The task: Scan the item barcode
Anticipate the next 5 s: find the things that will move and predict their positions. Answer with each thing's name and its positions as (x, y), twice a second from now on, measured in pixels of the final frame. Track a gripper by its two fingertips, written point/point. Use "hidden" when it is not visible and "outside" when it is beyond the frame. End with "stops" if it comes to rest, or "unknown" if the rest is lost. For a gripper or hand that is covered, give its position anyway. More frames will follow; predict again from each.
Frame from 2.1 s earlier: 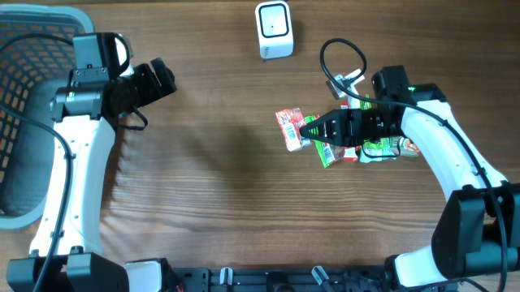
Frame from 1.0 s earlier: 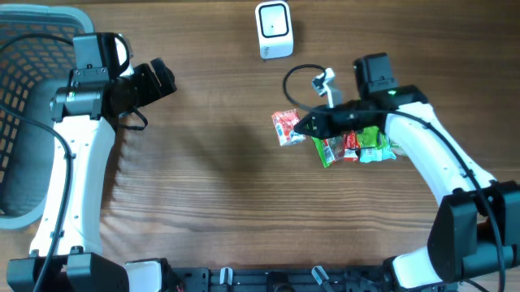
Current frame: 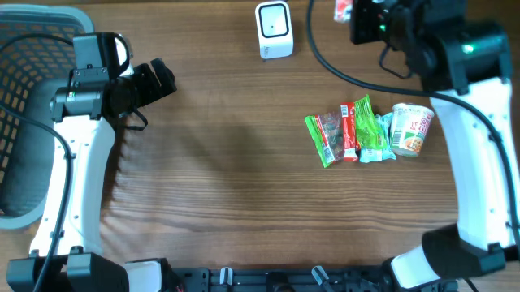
small red and white packet: (347, 5) (301, 8) (281, 14) (296, 58) (310, 115) (306, 124) stops
right gripper: (353, 16)/(353, 5) (299, 15)/(304, 11) (277, 16)/(288, 21) (293, 61)/(302, 58) (304, 117)/(315, 109) (302, 117)/(311, 103) (308, 103)/(308, 76) (309, 101)/(308, 72) (309, 101)/(308, 72) (309, 101)/(308, 72) (325, 102)/(324, 70)

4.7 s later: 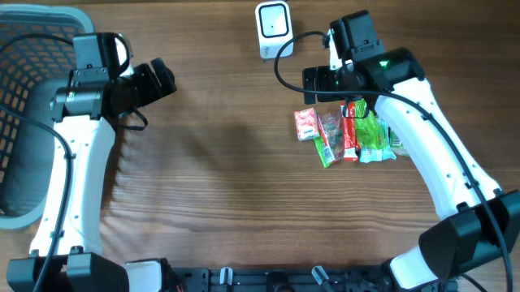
left gripper: (159, 60)/(174, 87) (159, 60)/(174, 87) (159, 60)/(174, 87) (159, 60)/(174, 87) (159, 60)/(174, 87) (159, 60)/(174, 87) (159, 60)/(174, 87) (159, 60)/(174, 87) (149, 81)/(170, 102) (124, 132)/(162, 141) (98, 184)/(153, 180)
right gripper: (309, 101)/(308, 72) (333, 103)/(331, 69) (444, 152)/(518, 140) (415, 148)/(483, 136) (379, 146)/(434, 135) (366, 148)/(416, 142) (358, 149)/(405, 145) stops

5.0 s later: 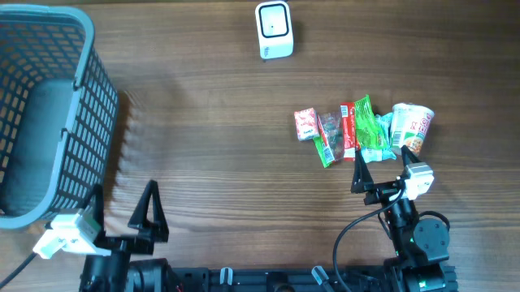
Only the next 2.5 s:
left gripper: (98, 184)/(153, 180) (94, 145)/(154, 157) (128, 143)/(176, 146) (132, 146)/(180, 149) (135, 149)/(184, 153) (137, 151)/(187, 155)

